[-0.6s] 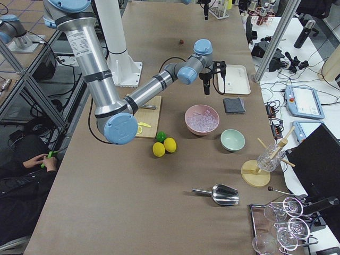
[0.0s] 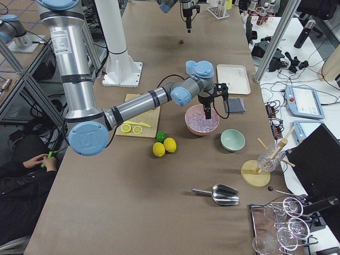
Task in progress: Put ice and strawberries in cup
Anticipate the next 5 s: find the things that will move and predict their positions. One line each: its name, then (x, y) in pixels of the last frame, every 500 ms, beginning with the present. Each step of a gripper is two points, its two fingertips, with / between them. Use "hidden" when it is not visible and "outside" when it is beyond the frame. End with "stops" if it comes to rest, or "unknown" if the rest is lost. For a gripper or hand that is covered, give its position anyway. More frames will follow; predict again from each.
red strawberry: (181, 41) (181, 41) (181, 41) (181, 41) (181, 41) (181, 41) (186, 40) (192, 37) (192, 44) (191, 54) (191, 61)
left gripper: (189, 33)/(189, 31) (186, 37)/(185, 35) (182, 42)/(181, 39) (181, 43)/(181, 41) (181, 43)/(181, 41) (182, 43)/(182, 41) (186, 41)/(186, 39) (192, 39)/(192, 37) (192, 46)/(192, 43) (191, 55)/(191, 53) (191, 62)/(191, 60)

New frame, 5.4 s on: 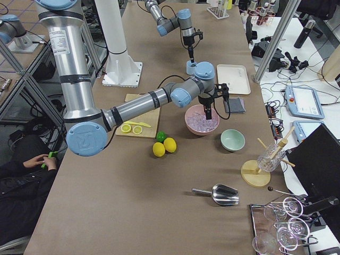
left gripper: (192, 63)/(192, 60) (203, 47)/(203, 45) (205, 31)/(205, 29) (207, 15)/(206, 13) outside outside outside outside outside outside outside
right gripper: (209, 120)/(209, 117) (210, 123)/(209, 120) (207, 157)/(206, 154) (203, 195)/(203, 191) (201, 199)/(201, 195) (200, 200)/(200, 196) (198, 202)/(198, 198) (199, 190)/(199, 186) (197, 186)/(197, 182) (195, 185)/(195, 181) (192, 183)/(192, 180)

